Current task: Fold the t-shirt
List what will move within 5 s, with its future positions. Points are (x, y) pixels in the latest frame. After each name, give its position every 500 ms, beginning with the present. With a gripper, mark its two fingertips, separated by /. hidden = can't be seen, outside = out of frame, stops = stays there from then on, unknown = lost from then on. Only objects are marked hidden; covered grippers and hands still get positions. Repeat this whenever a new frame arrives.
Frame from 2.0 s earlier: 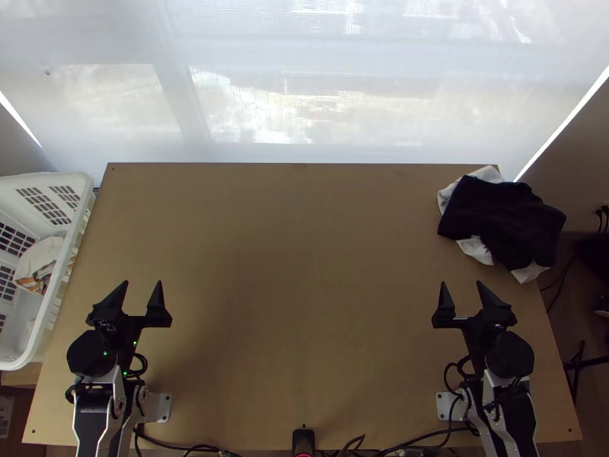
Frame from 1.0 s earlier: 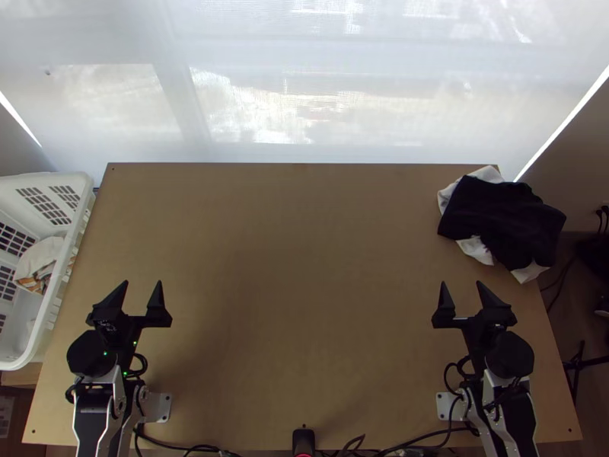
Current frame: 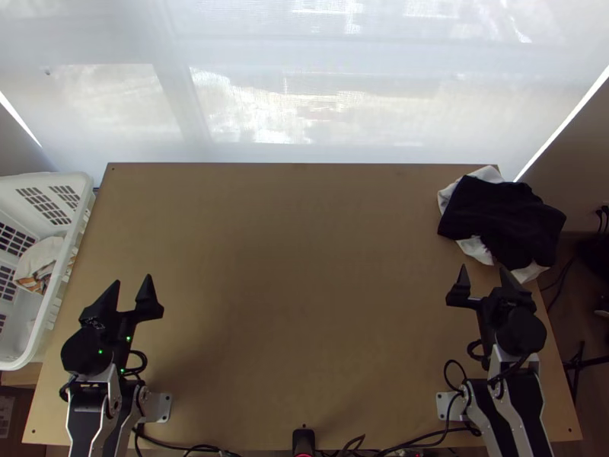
robot's left gripper: (121, 280)/(154, 275) (101, 260)/(132, 242) (72, 225)/(101, 202) (17, 219)/(49, 197) outside/(7, 216) outside/(15, 242) (16, 278)/(39, 260) (29, 286)/(49, 267) (44, 300)/(64, 281) (49, 307)/(69, 288) (65, 299)/(65, 299)
robot's right gripper: (460, 263)/(500, 266) (475, 226)/(517, 232) (472, 227)/(516, 228) (473, 229)/(517, 228) (463, 231)/(506, 227) (454, 245)/(494, 237) (452, 260)/(491, 251) (453, 268)/(491, 260) (454, 272)/(492, 264) (456, 272)/(495, 265) (459, 271)/(497, 264)

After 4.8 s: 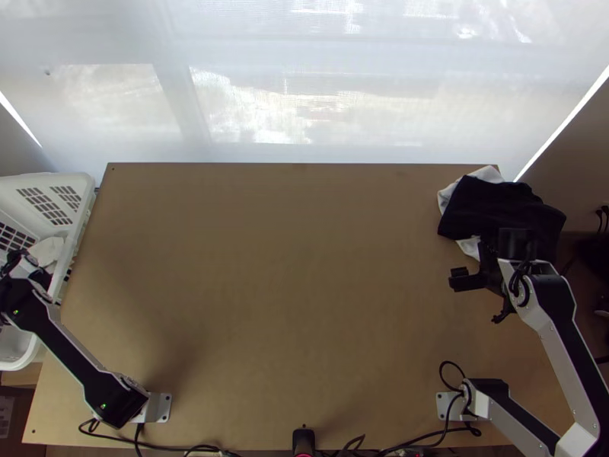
white t-shirt with orange and black print: (41, 267) (39, 265) (32, 249) (32, 206) (39, 163) (188, 200) (256, 252) (271, 284) (273, 289) stops
robot's left gripper: (61, 304)/(68, 296) (56, 287)/(56, 287) (21, 237)/(21, 237) outside outside (178, 84)/(178, 84) (338, 214)/(338, 214) (383, 303)/(395, 326) (306, 225)/(330, 246) (255, 230)/(278, 245) (251, 229)/(273, 242)
robot's right gripper: (458, 271)/(496, 264) (460, 271)/(499, 264) (459, 270)/(499, 264) (458, 267)/(498, 261) (458, 277)/(498, 272) (459, 284)/(499, 278) (469, 273)/(512, 268) (474, 270)/(519, 266) (473, 270)/(518, 266) (471, 253)/(517, 246) (467, 252)/(512, 244)

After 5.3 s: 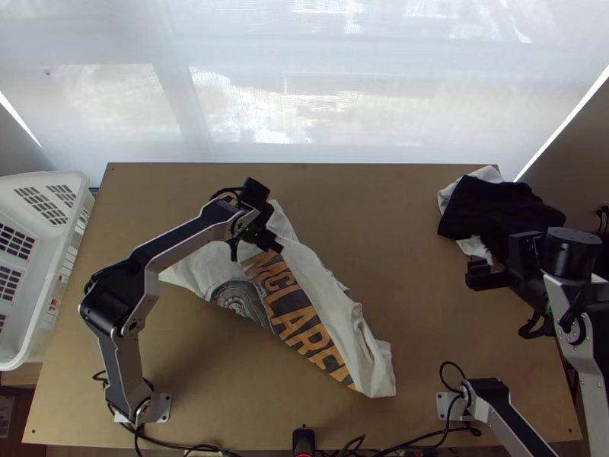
white t-shirt with orange and black print: (273, 289) (274, 290) (275, 292) (277, 296) (279, 300) (280, 303) (280, 302) (279, 301) (274, 284) (265, 258) (257, 244)
robot's left gripper: (260, 237)/(269, 243) (264, 230)/(264, 230) (235, 237)/(235, 237) (201, 318)/(201, 318) (189, 327)/(199, 346) (191, 279)/(215, 301) (207, 284)/(223, 297) (224, 269)/(224, 269) (232, 189)/(232, 189) (199, 138)/(199, 138) (181, 128)/(181, 128)
robot's right gripper: (467, 255)/(512, 247) (469, 258)/(514, 250) (461, 258)/(505, 247) (442, 255)/(483, 239) (441, 257)/(482, 240) (443, 257)/(484, 241) (444, 256)/(485, 240) (442, 253)/(483, 237) (429, 254)/(468, 233) (399, 271)/(430, 243) (377, 296)/(401, 265)

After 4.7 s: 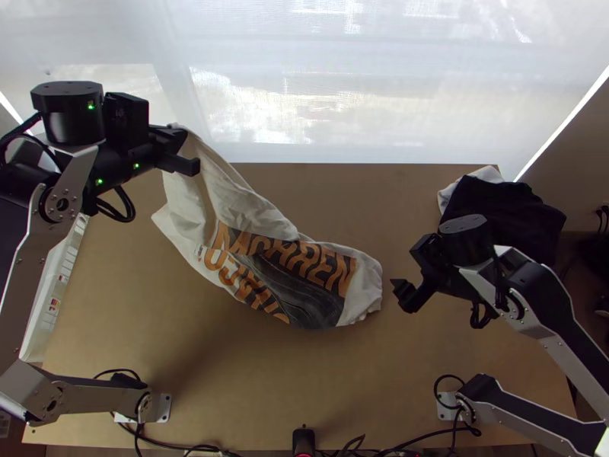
white t-shirt with orange and black print: (262, 248) (254, 242) (248, 239) (246, 240) (243, 234) (239, 224) (235, 213) (235, 185) (242, 210) (261, 241) (300, 237)
robot's left gripper: (189, 133)/(189, 133) (172, 124)/(172, 124) (154, 120)/(154, 120) (154, 125)/(154, 125) (156, 128)/(156, 128) (155, 133)/(155, 133) (148, 125)/(148, 125) (87, 60)/(87, 60) (14, 51)/(14, 51) (94, 104)/(94, 104) (187, 142)/(187, 142)
robot's right gripper: (388, 281)/(416, 251) (370, 297)/(393, 267) (361, 304)/(382, 275) (345, 305)/(363, 277) (339, 301)/(353, 281) (350, 276)/(350, 275) (366, 223)/(366, 223) (413, 158)/(413, 157) (492, 124)/(492, 124) (474, 159)/(474, 159) (402, 185)/(402, 185)

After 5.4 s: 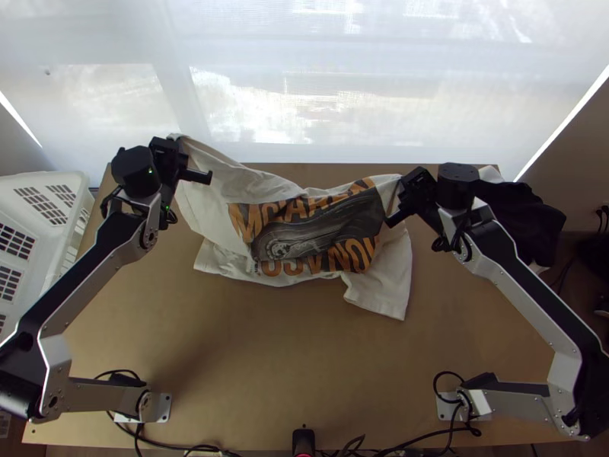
robot's left gripper: (183, 136)/(183, 136) (194, 173)/(221, 180) (183, 223)/(213, 233) (181, 255)/(210, 264) (186, 263)/(208, 269) (207, 267)/(211, 268) (211, 261)/(211, 261) (209, 260)/(209, 260) (202, 261)/(202, 261) (200, 255)/(200, 255) (195, 251)/(195, 251)
robot's right gripper: (397, 176)/(397, 176) (386, 192)/(413, 173) (394, 204)/(427, 182) (400, 218)/(434, 195) (400, 226)/(434, 202) (399, 236)/(432, 211) (395, 284)/(422, 255) (379, 312)/(398, 279) (349, 308)/(363, 274) (342, 310)/(356, 280) (354, 286)/(356, 283)

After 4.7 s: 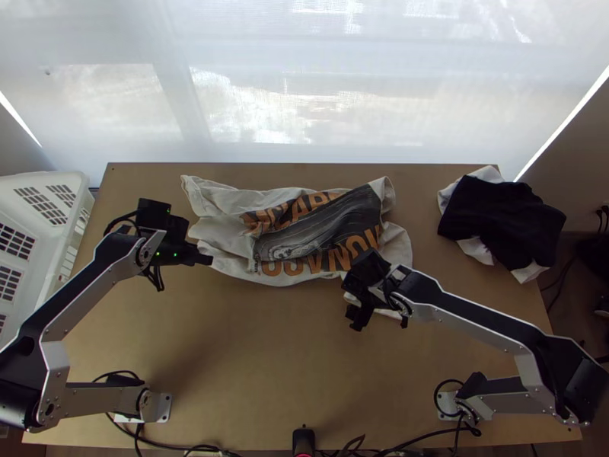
white t-shirt with orange and black print: (307, 240) (305, 235) (304, 220) (272, 207) (261, 209) (278, 223) (306, 229) (313, 240) (307, 243) (303, 241) (300, 243)
robot's left gripper: (198, 254)/(198, 254) (190, 243)/(190, 243) (166, 200)/(166, 200) (106, 138)/(106, 138) outside outside (60, 113)/(60, 113) (179, 157)/(179, 157) (193, 158)/(193, 158) (190, 156)/(190, 156) (206, 167)/(208, 167)
robot's right gripper: (346, 307)/(357, 283) (361, 271)/(361, 271) (386, 224)/(387, 224) (440, 162)/(440, 161) (553, 115)/(554, 114) outside (584, 146)/(585, 145) (428, 143)/(429, 142) (379, 137)/(379, 136) (368, 138)/(368, 137) (353, 155)/(365, 146)

